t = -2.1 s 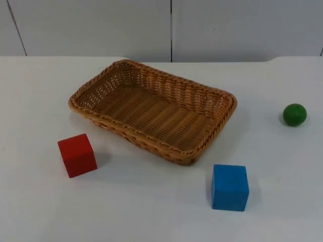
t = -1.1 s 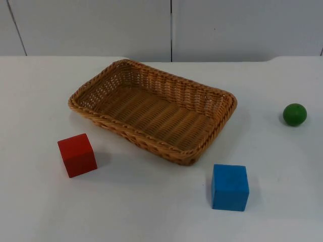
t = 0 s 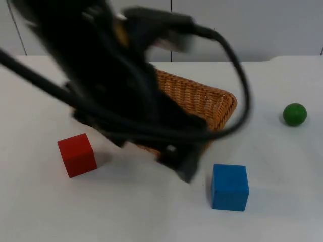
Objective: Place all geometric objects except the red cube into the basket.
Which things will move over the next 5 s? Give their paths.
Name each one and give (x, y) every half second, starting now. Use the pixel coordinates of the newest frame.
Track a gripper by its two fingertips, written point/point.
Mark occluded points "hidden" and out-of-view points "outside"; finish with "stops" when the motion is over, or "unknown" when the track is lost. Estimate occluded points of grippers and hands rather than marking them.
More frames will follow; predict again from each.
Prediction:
blue cube: (230, 188) (230, 188) (230, 188) (230, 188) (230, 188) (235, 185) (264, 170) (201, 124) (131, 68) (123, 78) (131, 105)
robot's left gripper: (122, 144)/(172, 169) (181, 157)/(231, 179) (243, 166)/(258, 219) (240, 168)/(241, 217) (237, 175)/(234, 221) (234, 183)/(233, 210) (268, 155)/(284, 188) (200, 112)/(225, 128) (122, 57)/(145, 65) (124, 78)/(144, 85) (127, 97)/(146, 104)

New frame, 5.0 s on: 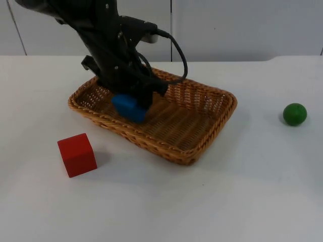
blue cube: (131, 105) (145, 106) stops
green ball: (295, 114) (295, 114) (295, 114) (295, 114) (295, 114) (295, 114) (295, 114) (295, 114) (295, 114) (301, 100) (315, 65)
robot's left gripper: (127, 97)/(146, 104) (122, 81)/(157, 90) (104, 46)/(145, 54) (42, 70)/(90, 77) outside outside outside outside outside outside outside
robot's right gripper: outside outside outside outside outside outside outside (294, 84)/outside (273, 104)/(311, 100) (280, 114)/(298, 113) (302, 67)/(322, 64)

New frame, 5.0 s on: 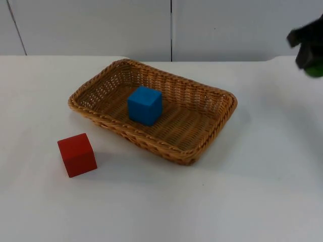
green ball: (315, 65) hidden (248, 66) (207, 88) (205, 103) (204, 117) (203, 123) stops
robot's right gripper: (302, 67)/(322, 64) (316, 50)/outside (220, 66)/(238, 58) (184, 94)/(200, 87) (175, 104)/(200, 95) outside outside outside outside outside outside

